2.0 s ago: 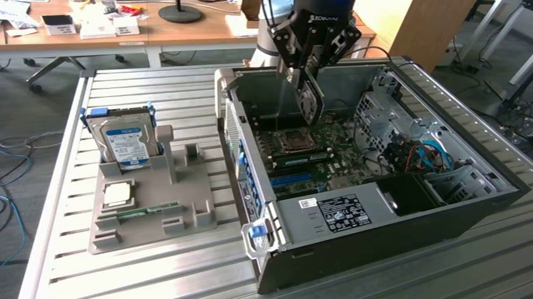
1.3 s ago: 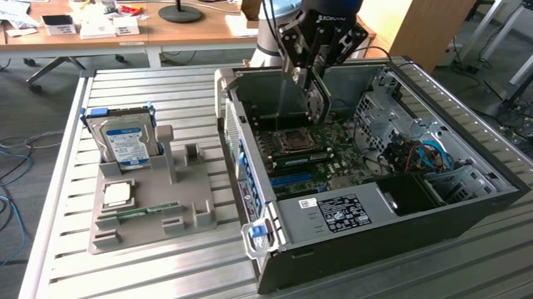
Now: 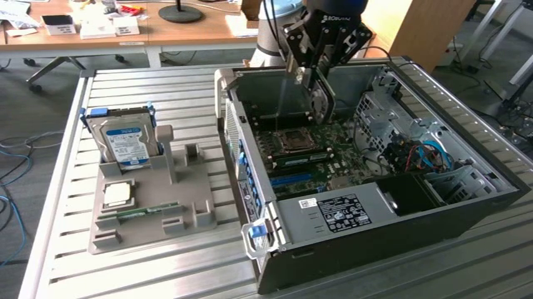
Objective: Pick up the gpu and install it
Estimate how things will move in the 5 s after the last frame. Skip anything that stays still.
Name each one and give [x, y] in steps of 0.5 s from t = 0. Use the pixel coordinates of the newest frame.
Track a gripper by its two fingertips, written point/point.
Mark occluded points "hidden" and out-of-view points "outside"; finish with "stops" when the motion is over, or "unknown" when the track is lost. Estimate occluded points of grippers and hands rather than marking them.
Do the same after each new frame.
graphics card with fan: [316, 91] [321, 91] [327, 90] [335, 89] [342, 87] [349, 86] [355, 86] [361, 85] [366, 85] [372, 84] [377, 83]
gripper: [317, 84]/[308, 85] [322, 83]/[313, 84] [329, 83]/[320, 84] [336, 82]/[327, 83] [344, 81]/[335, 82] [351, 81]/[342, 82] [357, 80]/[348, 81] [363, 80]/[354, 80] [368, 79]/[359, 80] [376, 78]/[368, 79] [378, 78]/[369, 79]

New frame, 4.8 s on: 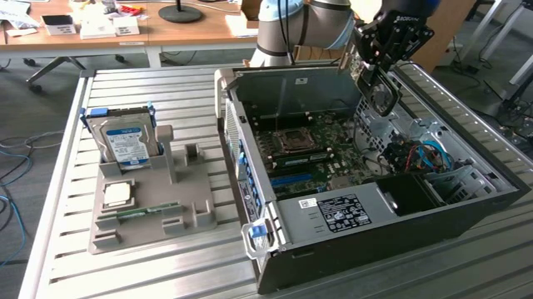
graphics card with fan: [376, 83] [380, 82] [385, 82] [390, 81] stops
gripper: [376, 78]/[368, 79] [380, 78]/[372, 79] [386, 78]/[378, 78] [392, 77]/[385, 78] [395, 77]/[387, 78] stops

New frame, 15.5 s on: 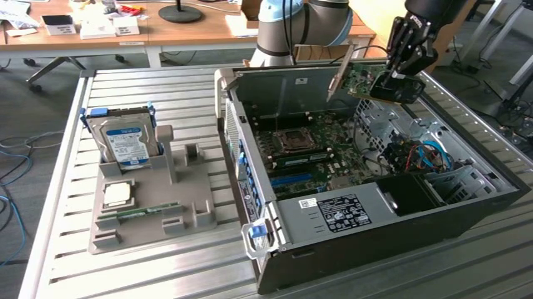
graphics card with fan: [377, 83] [377, 83] [377, 83] [377, 84] [377, 85] [377, 86] [375, 88] [373, 89] [371, 90] [369, 91] [366, 92]
gripper: [386, 80]/[388, 86] [385, 80]/[388, 86] [385, 81]/[388, 86] [385, 81]/[389, 87] [385, 83]/[389, 88] [385, 84]/[389, 90] [384, 85]/[387, 91] [382, 85]/[386, 91] [379, 86]/[384, 92] [378, 87]/[382, 93] [375, 88]/[379, 94]

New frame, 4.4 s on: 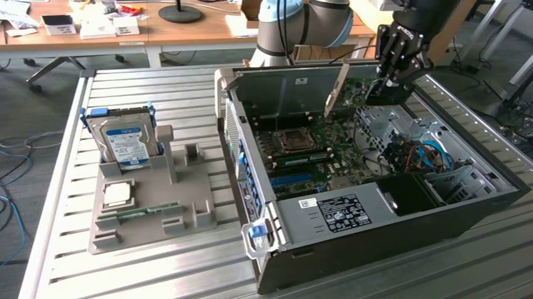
graphics card with fan: [370, 91] [367, 92] [364, 94] [361, 96] [359, 98] [358, 100] [357, 101] stops
gripper: [378, 87]/[382, 93] [376, 87]/[380, 93] [371, 90]/[375, 96] [368, 92]/[372, 98] [367, 94]/[371, 100] [366, 96]/[370, 102] [365, 97]/[369, 103] [364, 97]/[368, 103] stops

